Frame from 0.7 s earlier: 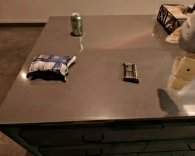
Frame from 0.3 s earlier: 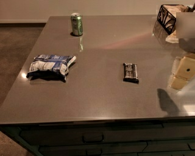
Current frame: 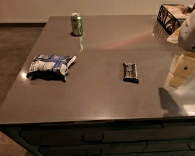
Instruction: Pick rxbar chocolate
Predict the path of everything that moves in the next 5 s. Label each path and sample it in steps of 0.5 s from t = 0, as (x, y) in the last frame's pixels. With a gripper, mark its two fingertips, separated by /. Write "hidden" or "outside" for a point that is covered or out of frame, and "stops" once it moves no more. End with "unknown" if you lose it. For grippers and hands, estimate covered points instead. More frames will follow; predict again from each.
black RXBAR chocolate bar: (131, 73) (131, 73) (131, 73) (131, 73) (131, 73) (131, 73) (131, 73) (131, 73) (129, 67) (125, 58) (120, 49)
robot gripper: (170, 89)/(168, 40) (153, 83)/(169, 43) (141, 80)/(167, 48) (131, 79)/(165, 55) (122, 77)/(161, 64) (120, 77)/(153, 68) (119, 76)/(143, 71) (123, 74)/(139, 71) (123, 68)/(135, 65) (119, 59)/(131, 55) (115, 51)/(126, 46)

